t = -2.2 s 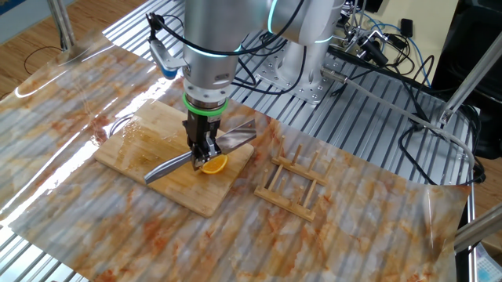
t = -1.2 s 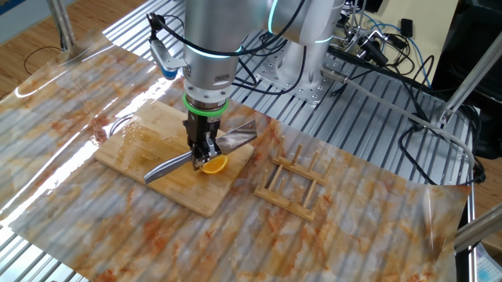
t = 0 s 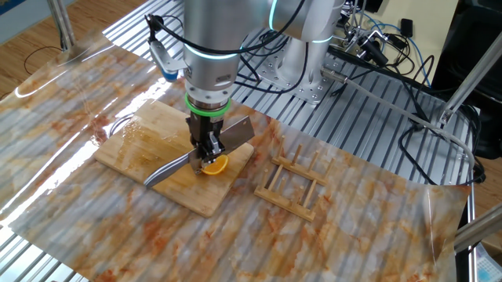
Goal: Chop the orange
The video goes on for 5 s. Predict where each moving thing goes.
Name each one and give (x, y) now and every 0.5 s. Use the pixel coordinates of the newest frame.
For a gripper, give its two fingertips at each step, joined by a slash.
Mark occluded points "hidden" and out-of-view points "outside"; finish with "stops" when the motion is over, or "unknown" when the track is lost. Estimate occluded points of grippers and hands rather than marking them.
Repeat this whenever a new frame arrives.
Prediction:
steel kitchen knife: (204, 151) (204, 153) (205, 152) (210, 150) (213, 151) (214, 153) (216, 151) (218, 148) (219, 150) (219, 152) (221, 148)
gripper: (205, 163)/(201, 158) (203, 162)/(203, 161) (204, 160)/(203, 160) (209, 157)/(209, 157) (211, 161)/(211, 161) (212, 163)/(212, 163) (213, 161)/(213, 161) (217, 157)/(216, 157) stops

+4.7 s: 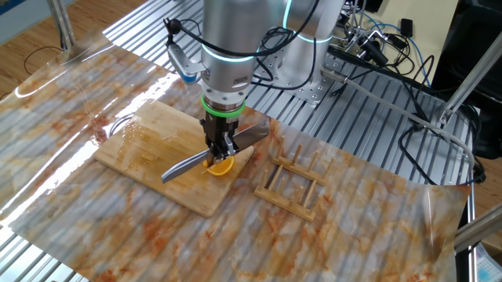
gripper: (218, 160)/(218, 160) (221, 156)/(221, 155) (225, 154)/(225, 153) (224, 160)/(224, 160) (226, 161)/(226, 160) (226, 158)/(226, 157) (220, 162)/(220, 161) (210, 167)/(210, 167) (211, 167)/(211, 167) (207, 172)/(207, 172) (212, 169)/(212, 168)

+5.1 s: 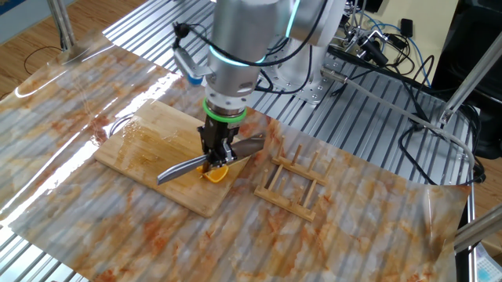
steel kitchen knife: (216, 157) (211, 161) (216, 157) (218, 156) (215, 158) (221, 154) (221, 153) (213, 159) (205, 165) (197, 171) (188, 177)
orange wedge: (217, 174) (213, 177) (217, 175) (216, 174) (216, 175) (217, 174) (215, 175) (209, 181) (203, 187) (197, 193) (190, 199)
orange wedge: (209, 166) (206, 169) (209, 166) (211, 164) (209, 167) (208, 164) (206, 164) (200, 170) (195, 175) (189, 181) (184, 186)
wooden cutting board: (174, 156) (174, 156) (174, 156) (174, 156) (174, 156) (174, 156) (173, 157) (167, 162) (161, 168) (155, 173) (149, 178)
gripper: (211, 168)/(211, 168) (207, 172)/(207, 172) (215, 165)/(214, 165) (213, 167)/(213, 167) (211, 169)/(210, 168) (215, 165)/(214, 165) (215, 166)/(214, 166) (213, 168)/(213, 167) (211, 170)/(210, 170) (202, 179)/(202, 179) (189, 190)/(189, 190)

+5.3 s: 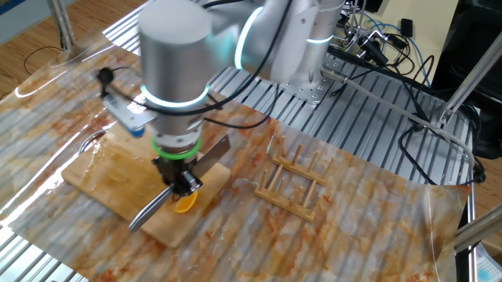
steel kitchen knife: (184, 181) (186, 174) (188, 168) (190, 161) (192, 154) (194, 148) (196, 141) (201, 137) (215, 136) (227, 134) (227, 133)
orange wedge: (187, 202) (180, 204) (172, 205) (165, 207) (158, 208) (151, 210) (144, 211) (140, 212) stops
orange wedge: (180, 190) (174, 190) (168, 191) (161, 191) (155, 192) (148, 193) (142, 193) stops
wooden cutting board: (146, 182) (142, 182) (138, 182) (134, 182) (130, 182) (126, 182) (122, 182) stops
gripper: (180, 195)/(179, 195) (163, 202)/(162, 202) (149, 205)/(149, 205) (140, 206)/(139, 205) (135, 206)/(135, 205) (141, 201)/(141, 200) (175, 166)/(175, 165) (209, 142)/(209, 142) (217, 146)/(217, 145) stops

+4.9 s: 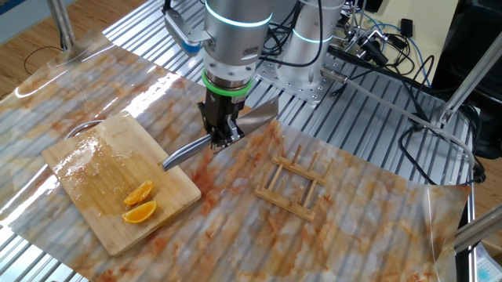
steel kitchen knife: (227, 132) (226, 134) (225, 137) (222, 138) (220, 137) (229, 142) (248, 149) (264, 153) (274, 159) (278, 165) (279, 168)
gripper: (216, 148)/(215, 148) (215, 151)/(215, 150) (214, 154)/(214, 154) (213, 155)/(213, 155) (213, 155)/(213, 155) (216, 156)/(215, 156) (244, 166)/(244, 166) (262, 169)/(262, 169) (273, 177)/(272, 176) (274, 182)/(273, 182) (276, 185)/(276, 185)

